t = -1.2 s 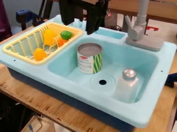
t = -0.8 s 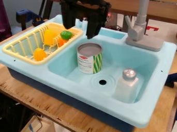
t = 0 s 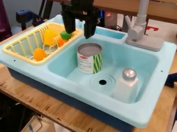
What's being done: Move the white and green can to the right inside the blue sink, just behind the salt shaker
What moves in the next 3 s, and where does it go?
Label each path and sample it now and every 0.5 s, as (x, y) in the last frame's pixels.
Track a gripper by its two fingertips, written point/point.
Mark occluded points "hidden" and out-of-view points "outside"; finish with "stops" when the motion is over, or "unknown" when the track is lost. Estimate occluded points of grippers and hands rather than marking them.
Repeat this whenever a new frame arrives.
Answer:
white and green can: (90, 58) (90, 58) (90, 58) (90, 58) (90, 59) (102, 62) (114, 66)
black robot gripper: (70, 33)/(87, 37) (75, 37)/(92, 42) (77, 41)/(94, 47) (76, 46)/(93, 51) (76, 47)/(92, 52) (88, 52)/(105, 55) (99, 57)/(118, 59)

